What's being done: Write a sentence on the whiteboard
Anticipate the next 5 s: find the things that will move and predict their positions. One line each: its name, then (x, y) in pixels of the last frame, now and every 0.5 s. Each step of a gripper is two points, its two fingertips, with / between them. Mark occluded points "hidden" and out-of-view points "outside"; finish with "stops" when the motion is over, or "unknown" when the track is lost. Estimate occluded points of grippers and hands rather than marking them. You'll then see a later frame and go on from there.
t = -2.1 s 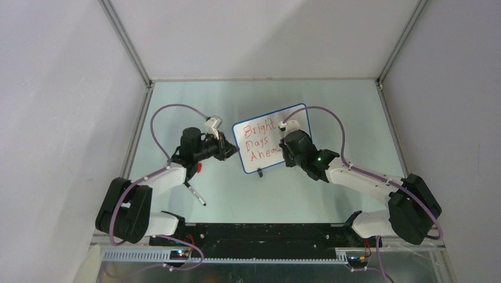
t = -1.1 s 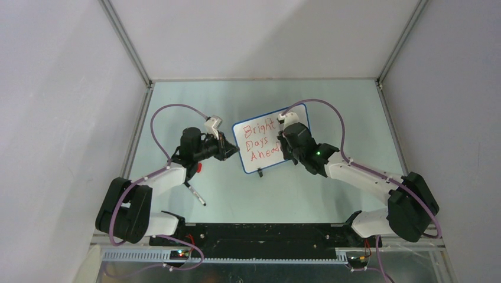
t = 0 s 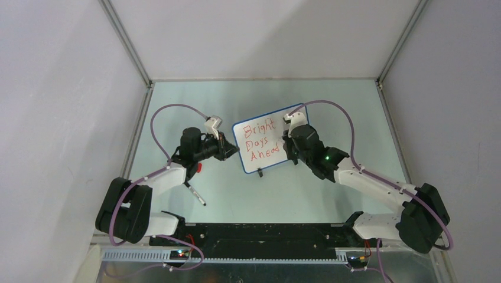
red marker: (290, 143) (291, 149) (290, 149) (290, 149) (293, 151) (294, 154) (294, 155) (292, 158) (288, 160) (288, 159) (285, 164)
robot's left gripper: (238, 148)/(239, 148) (238, 148)/(239, 148) (238, 148)/(239, 148) (238, 148)/(239, 148) (238, 148)/(239, 148) (224, 139)/(239, 146) (179, 156)/(198, 148) (181, 163)/(201, 154) (190, 169)/(202, 166) (197, 165)/(202, 164) (202, 164)/(202, 164)
robot's right gripper: (286, 146)/(287, 145) (288, 153)/(289, 153) (287, 153)/(288, 153) (288, 153)/(289, 153) (290, 152)/(291, 151) (290, 153)/(291, 152) (294, 151)/(295, 151) (292, 158)/(293, 157) (289, 162)/(290, 161) stops

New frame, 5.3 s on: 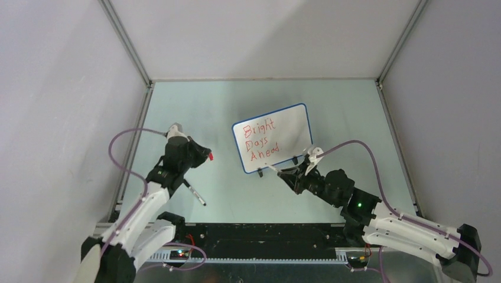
red marker: (279, 172) (252, 180) (239, 168) (238, 167) (236, 166) (235, 165) (231, 163) (226, 159) (217, 156) (219, 158) (228, 176)
red marker cap: (211, 156) (216, 150) (221, 155) (221, 155) (221, 154) (221, 154) (219, 153) (217, 151) (210, 148) (211, 150) (217, 166)
robot's left gripper: (208, 151)/(208, 151) (212, 146)/(212, 146) (217, 151)/(217, 151) (218, 151)/(218, 151) (217, 150)/(217, 150) (217, 150)/(217, 150) (217, 151)/(217, 151) (218, 151)/(218, 151) (206, 147)/(206, 147) (205, 166)/(205, 152) (173, 171)/(184, 152)
robot's right gripper: (279, 172)/(280, 171) (253, 179)/(254, 178) (240, 168)/(241, 167) (238, 168)/(239, 167) (237, 166)/(238, 165) (237, 165)/(238, 164) (234, 164)/(235, 163) (230, 159)/(231, 158) (215, 153)/(216, 152) (217, 155)/(218, 155) (208, 169)/(227, 157)

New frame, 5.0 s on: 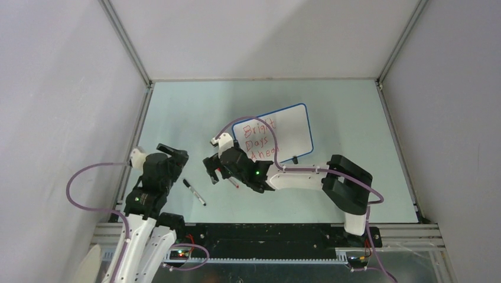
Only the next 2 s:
robot's left gripper: (173, 171)/(184, 152) (175, 160)/(191, 149) (167, 153)/(188, 148) (160, 140)/(181, 134) (160, 141)/(181, 135)
robot's right gripper: (209, 169)/(227, 157) (263, 143)/(284, 136) (332, 143)/(354, 147) (331, 140)/(352, 143) (331, 139)/(352, 142)

